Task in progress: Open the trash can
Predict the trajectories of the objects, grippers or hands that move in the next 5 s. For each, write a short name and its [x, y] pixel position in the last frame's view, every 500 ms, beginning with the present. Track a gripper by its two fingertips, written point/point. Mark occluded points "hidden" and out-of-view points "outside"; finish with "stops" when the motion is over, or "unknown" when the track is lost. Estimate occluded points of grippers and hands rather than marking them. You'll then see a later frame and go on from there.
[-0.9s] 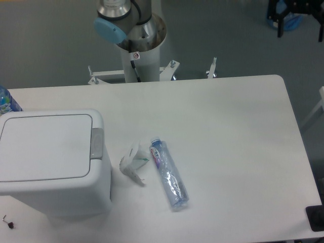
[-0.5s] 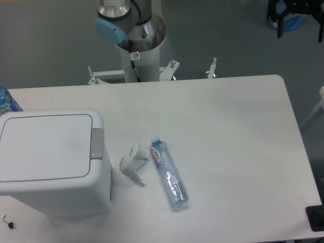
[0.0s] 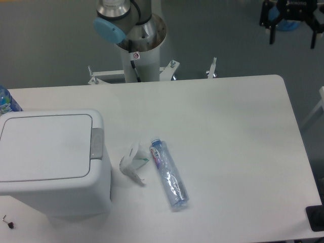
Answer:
gripper: [315, 45]/[276, 41] [298, 62]/[256, 63] [257, 88]/[217, 89] [212, 105]/[173, 107] [177, 122]/[138, 121] [157, 140]/[118, 139] [145, 143]/[106, 141] [142, 143]/[103, 141] stops

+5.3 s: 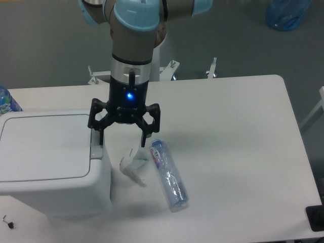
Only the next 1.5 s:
white trash can lid: [45, 147] [29, 138] [5, 138] [6, 139]
gripper: [142, 145]/[103, 143] [141, 146]/[102, 144] [140, 145]/[102, 143] [159, 139]/[117, 137]

